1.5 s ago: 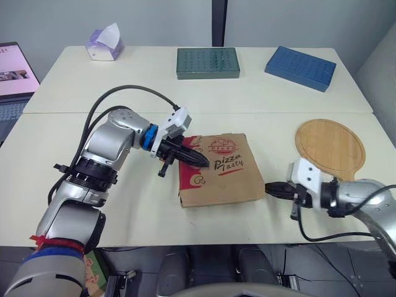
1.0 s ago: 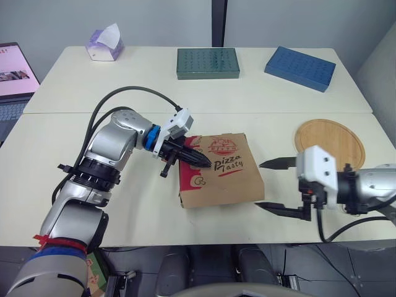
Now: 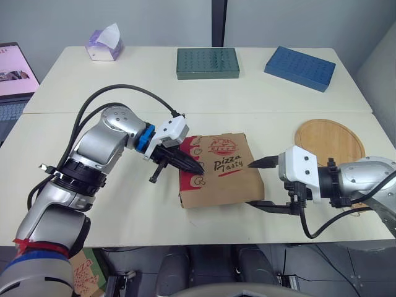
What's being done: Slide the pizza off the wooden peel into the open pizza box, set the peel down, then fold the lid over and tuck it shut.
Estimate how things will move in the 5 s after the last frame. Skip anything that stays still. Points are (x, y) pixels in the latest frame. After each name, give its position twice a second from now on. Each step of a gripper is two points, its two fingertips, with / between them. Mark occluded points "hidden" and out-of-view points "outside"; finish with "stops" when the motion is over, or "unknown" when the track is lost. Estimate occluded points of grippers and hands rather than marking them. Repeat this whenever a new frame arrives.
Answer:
right gripper: (247, 165)/(245, 202) (245, 161)/(241, 197) (242, 157)/(237, 192) (239, 158)/(234, 191) (256, 159)/(248, 191) (262, 170)/(258, 184) (255, 176)/(254, 186) (250, 172)/(247, 195) (246, 169)/(241, 201) (244, 165)/(239, 197) (242, 162)/(237, 194)

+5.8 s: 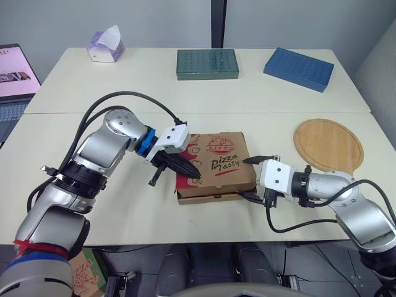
right gripper: (242, 161)/(236, 192) (250, 162)/(244, 193) (267, 163)/(261, 184) (268, 171)/(264, 182) (257, 184)/(257, 187) (257, 179)/(257, 182) (255, 179)/(255, 182) (258, 167)/(254, 186) (248, 160)/(243, 193) (246, 154)/(241, 186) (247, 148)/(240, 181)

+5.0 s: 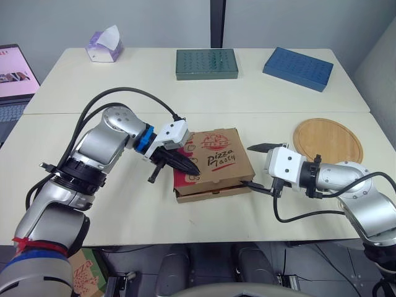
left gripper: (200, 172)/(199, 174) (200, 174)/(199, 177) (200, 175)/(199, 178) (201, 177)/(200, 179) (202, 178)/(200, 180) (202, 178)/(200, 180) (201, 178)/(200, 180) (194, 175)/(193, 178) (176, 167)/(175, 170) (171, 184)/(170, 187) (182, 181)/(180, 183)
right gripper: (247, 148)/(240, 181) (245, 155)/(238, 187) (244, 153)/(236, 184) (243, 156)/(234, 186) (246, 158)/(238, 189) (265, 161)/(260, 172) (255, 178)/(255, 181) (252, 180)/(252, 183) (239, 180)/(239, 183) stops

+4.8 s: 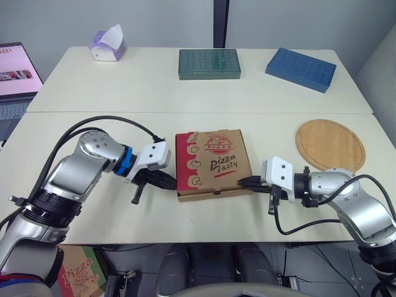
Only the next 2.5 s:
left gripper: (180, 185)/(179, 187) (184, 172)/(183, 174) (180, 163)/(179, 165) (178, 156)/(177, 158) (180, 156)/(180, 159) (179, 158)/(179, 161)
right gripper: (237, 181)/(237, 183) (235, 182)/(236, 185) (240, 170)/(240, 172) (245, 162)/(245, 164) (252, 166)/(252, 169) (254, 168)/(254, 171)

